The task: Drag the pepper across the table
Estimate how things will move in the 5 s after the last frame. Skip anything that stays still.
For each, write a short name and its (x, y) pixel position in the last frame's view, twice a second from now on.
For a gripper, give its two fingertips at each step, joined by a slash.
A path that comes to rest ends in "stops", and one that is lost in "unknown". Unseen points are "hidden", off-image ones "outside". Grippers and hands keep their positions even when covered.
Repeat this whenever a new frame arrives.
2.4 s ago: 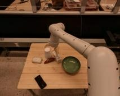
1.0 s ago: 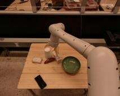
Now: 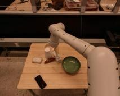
robot's right gripper: (56, 55)/(45, 48) (56, 55)/(45, 48) (56, 55)/(45, 48) (56, 55)/(45, 48) (56, 55)/(45, 48) (56, 55)/(45, 48) (56, 55)/(45, 48) (56, 55)/(45, 48) (55, 53)/(44, 46) (55, 56)/(44, 50) (55, 57)/(44, 50)

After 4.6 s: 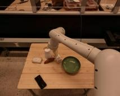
dark red pepper: (49, 61) (49, 61) (49, 61) (49, 61) (49, 61) (50, 62) (50, 63) (51, 64) (50, 67) (50, 69) (50, 73)
robot's right gripper: (55, 56)/(44, 50) (55, 58)/(45, 51) (56, 62)/(46, 55) (55, 65)/(46, 58) (55, 64)/(46, 59) (53, 63)/(48, 59) (52, 62)/(49, 59) (53, 63)/(49, 61) (52, 66)/(48, 64) (52, 68)/(48, 66) (52, 72)/(48, 69)

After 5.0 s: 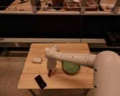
dark red pepper: (50, 73) (50, 77) (50, 80) (52, 82) (54, 83) (57, 84) (59, 84) (60, 84) (62, 84) (64, 84) (65, 84)
robot's right gripper: (52, 72)/(48, 69) (52, 76)/(47, 73) (53, 79)/(49, 76) (54, 81)/(50, 78) (57, 82)/(53, 79) (60, 83)/(56, 79) (61, 84)/(57, 80) (63, 83)/(59, 79) (65, 83)/(61, 79) (67, 84)/(63, 80) (68, 84)/(64, 80)

